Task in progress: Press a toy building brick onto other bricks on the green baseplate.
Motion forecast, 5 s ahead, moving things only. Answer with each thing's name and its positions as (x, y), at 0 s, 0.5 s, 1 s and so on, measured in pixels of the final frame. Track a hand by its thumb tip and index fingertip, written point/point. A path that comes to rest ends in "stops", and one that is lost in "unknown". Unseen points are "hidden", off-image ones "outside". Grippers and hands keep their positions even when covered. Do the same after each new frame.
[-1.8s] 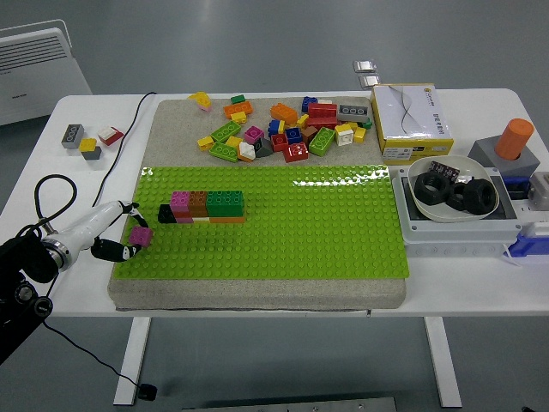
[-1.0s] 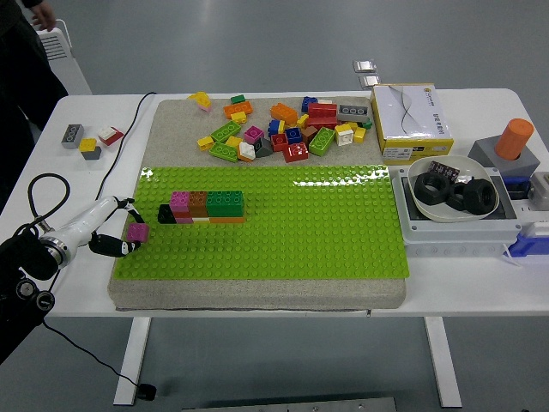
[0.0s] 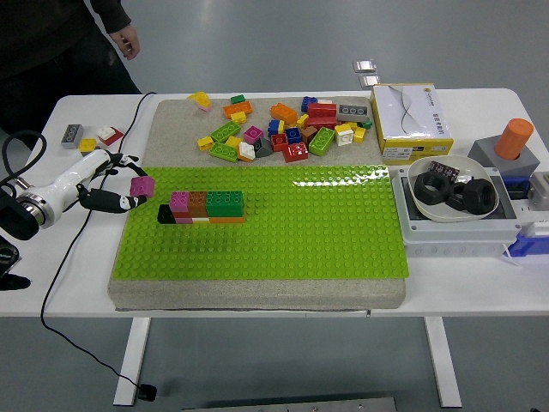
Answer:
pink square toy brick: (142, 187) (174, 186) (189, 193) (195, 196) stops
white and black robot hand: (145, 198)/(147, 176) (177, 197)/(177, 176) (192, 203)/(192, 183) (198, 206)/(199, 185) (198, 204)/(198, 183) (198, 203)/(198, 183) stops
human hand on the left: outside (15, 100)/(18, 107) (21, 103)/(25, 108) (24, 105)/(30, 109) (25, 105)/(32, 109) (25, 105)/(32, 110) (25, 107)/(31, 111) (23, 105)/(30, 109) (23, 102)/(29, 107) (15, 87)/(15, 92) (8, 72)/(3, 78)
human hand on the right: (125, 53)/(130, 59) (172, 74)/(175, 80) (168, 87)/(175, 90) (166, 88)/(172, 93) (169, 87)/(172, 92) (167, 86)/(171, 92) (165, 86)/(169, 91) (164, 88)/(168, 93) (163, 89)/(168, 94) (159, 85)/(164, 90) (101, 91)/(106, 97)

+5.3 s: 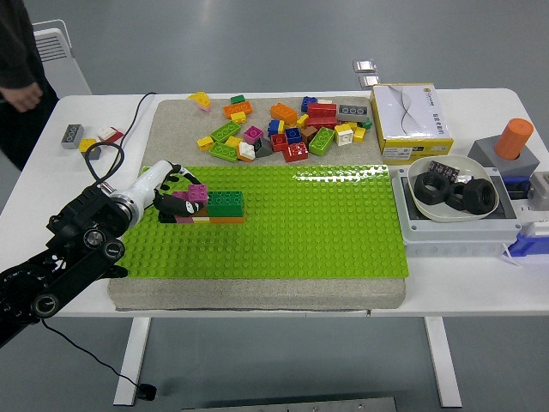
pink square toy brick: (198, 195) (198, 194) (197, 192) (201, 189) (223, 188) (232, 190) stops
white and black robot hand: (202, 205)/(201, 185) (202, 205)/(201, 184) (202, 204)/(201, 182) (206, 201)/(204, 179) (228, 200)/(226, 178) (238, 201)/(236, 179) stops

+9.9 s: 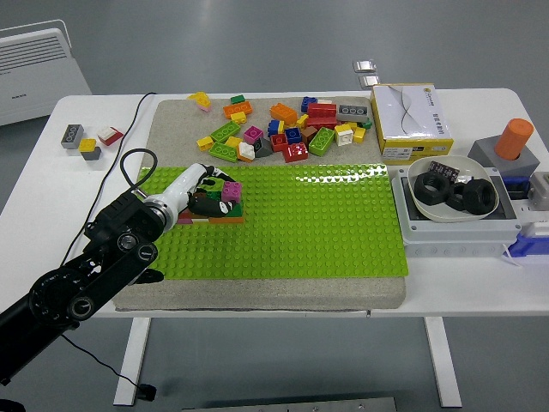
white and black robot hand: (236, 204)/(235, 182) (234, 202)/(233, 180) (234, 203)/(234, 179) (235, 203)/(236, 179) (237, 203)/(237, 179) (238, 204)/(237, 178) (240, 194)/(241, 161) (232, 191)/(236, 153) (240, 207)/(236, 171) (239, 216)/(234, 181) (239, 220)/(233, 185)

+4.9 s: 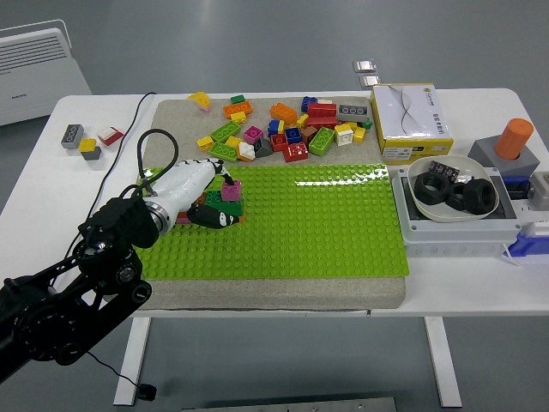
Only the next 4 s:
white and black robot hand: (239, 219)/(233, 184) (239, 223)/(233, 188) (240, 226)/(234, 191) (239, 221)/(232, 187) (232, 207)/(223, 173) (190, 180)/(176, 146) (144, 173)/(131, 143) (138, 195)/(129, 168) (148, 217)/(141, 193)

